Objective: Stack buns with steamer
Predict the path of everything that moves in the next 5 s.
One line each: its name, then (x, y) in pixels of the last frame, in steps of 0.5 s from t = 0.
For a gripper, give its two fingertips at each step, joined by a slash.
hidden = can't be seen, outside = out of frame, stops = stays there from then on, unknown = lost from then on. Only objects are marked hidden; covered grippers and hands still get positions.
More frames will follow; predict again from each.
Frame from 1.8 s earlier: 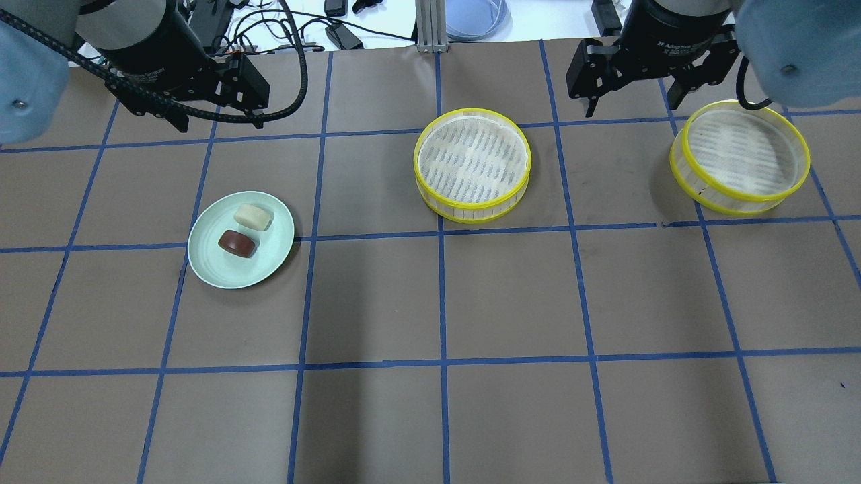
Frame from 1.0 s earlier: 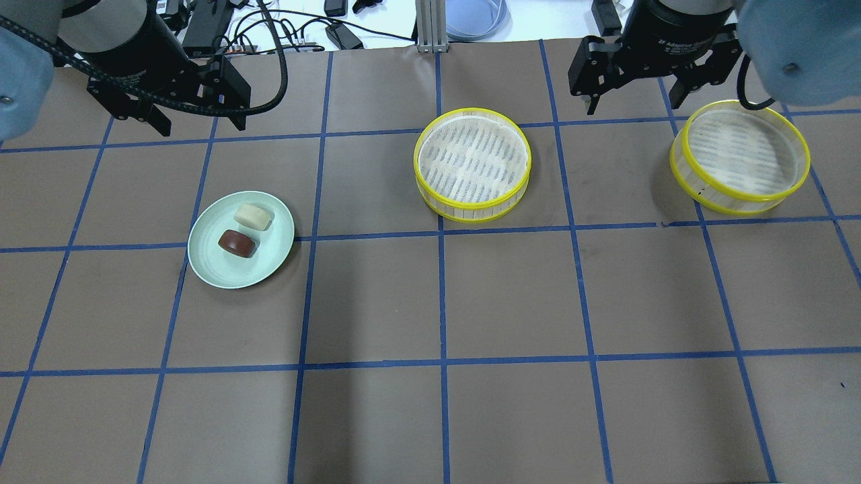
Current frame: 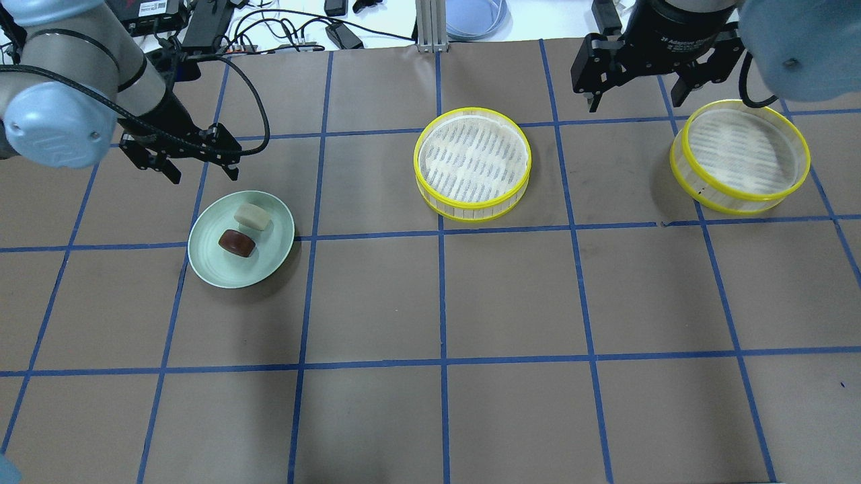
white bun: (253, 215) (253, 215) (253, 215) (247, 205) (260, 179) (315, 129) (393, 123) (431, 141) (451, 167) (463, 183) (465, 184)
yellow-rimmed steamer basket: (740, 157) (740, 157) (740, 157) (740, 157) (740, 157) (740, 157) (740, 157) (740, 157) (740, 155) (746, 140) (713, 119)
robot's left gripper: (183, 183)/(236, 179) (211, 200)/(256, 202) (226, 211)/(267, 214) (241, 219)/(261, 221) (244, 182)/(252, 181) (312, 133)/(318, 130) (398, 130)/(402, 126) (432, 152)/(437, 145) (428, 167)/(446, 141) (388, 143)/(420, 106) (270, 146)/(315, 125)
robot's right gripper: (594, 106)/(670, 102) (622, 86)/(694, 86) (689, 78)/(752, 77) (752, 88)/(808, 84) (782, 112)/(832, 108) (783, 129)/(831, 126) (780, 136)/(824, 133) (783, 140)/(815, 138) (794, 143)/(800, 142) (804, 133)/(808, 132) (791, 101)/(796, 100)

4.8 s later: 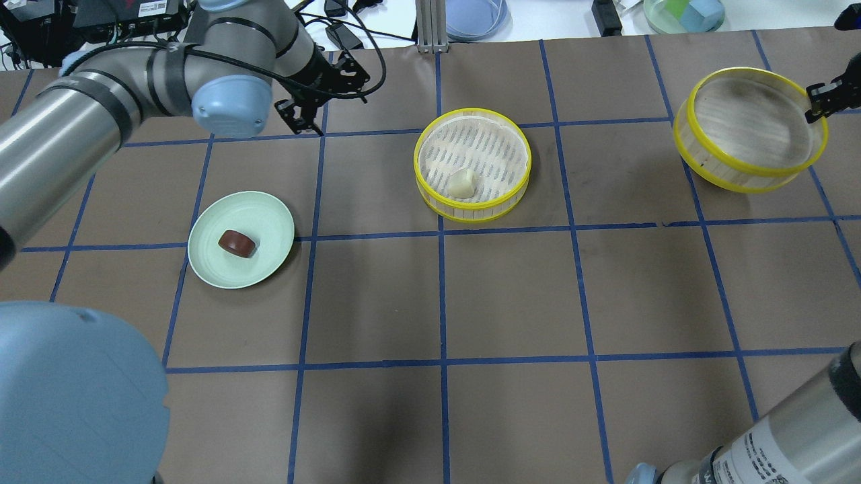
brown bun: (237, 243) (237, 243) (237, 243) (237, 243) (237, 243) (231, 234) (218, 214) (206, 198) (199, 175) (210, 158) (223, 142)
yellow-rimmed steamer basket: (751, 129) (669, 107) (588, 98) (507, 120) (478, 138) stops
robot's left gripper: (321, 134)/(360, 104) (240, 171)/(287, 158) (209, 213)/(252, 217) (203, 223)/(241, 230) (219, 238)/(255, 242) (225, 247)/(249, 251) (225, 226)/(235, 228) (205, 201)/(215, 201) (198, 180)/(207, 179) (207, 163)/(217, 160) (221, 145)/(230, 142)
robot's right gripper: (809, 117)/(813, 117) (751, 88)/(755, 88) (636, 83)/(641, 83) (548, 117)/(553, 117) (538, 143)/(543, 143) (538, 147)/(542, 147) (536, 142)/(540, 142) (535, 141)/(540, 141) (535, 138)/(539, 138) (528, 137)/(546, 139) (525, 138)/(549, 140)

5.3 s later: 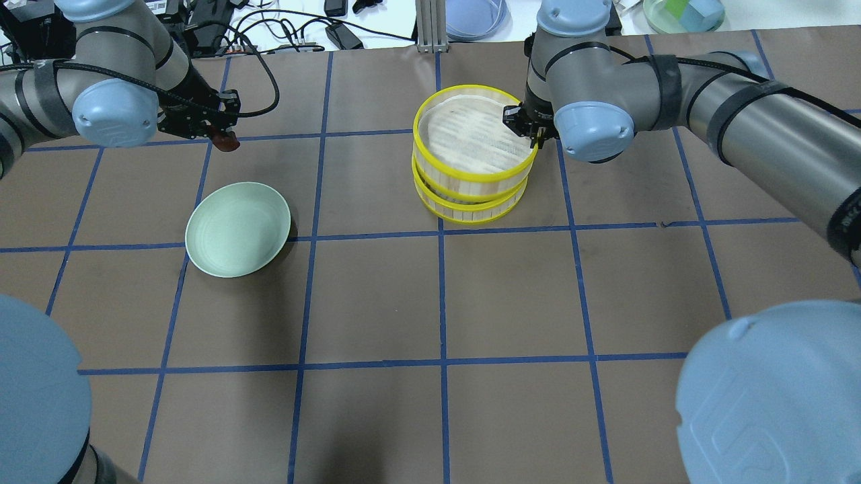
robot's right gripper: (533, 144)/(541, 144) (535, 141)/(539, 142) (516, 133)/(520, 134) (526, 137)/(530, 137) (528, 151)/(533, 151) (525, 144)/(530, 145) (524, 145)/(529, 145) stops

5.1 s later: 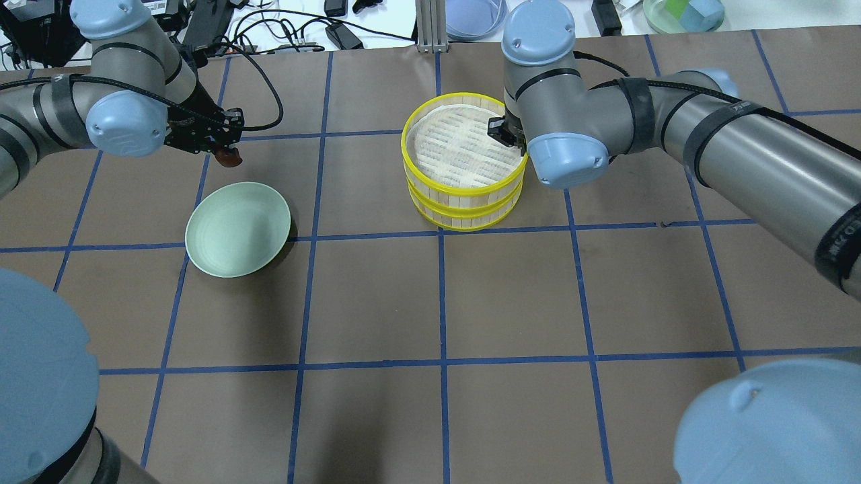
brown bun: (227, 155) (227, 155) (234, 145) (257, 116) (316, 81) (392, 85) (430, 117) (434, 116) (462, 121) stops
robot's left gripper: (223, 159)/(233, 156) (224, 159)/(233, 157) (223, 156)/(232, 153) (238, 127)/(247, 122) (313, 84)/(319, 76) (395, 92)/(399, 82) (430, 128)/(433, 119) (428, 141)/(439, 113) (420, 142)/(439, 94) (374, 116)/(402, 70) (273, 105)/(320, 81)
robot's right gripper: (526, 152)/(530, 152) (521, 150)/(536, 151) (510, 128)/(560, 131) (534, 131)/(596, 132) (557, 176)/(632, 177) (562, 182)/(638, 183) (565, 176)/(641, 179) stops

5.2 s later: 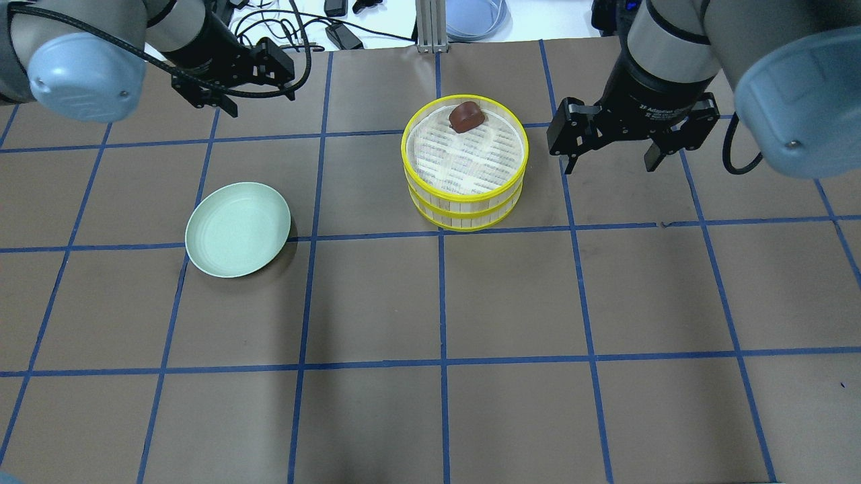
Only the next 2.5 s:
robot's left gripper: (240, 113)/(292, 97) (180, 133)/(243, 128) (166, 141)/(233, 137) (170, 151)/(236, 147) (172, 155)/(238, 151) (171, 160)/(237, 157)

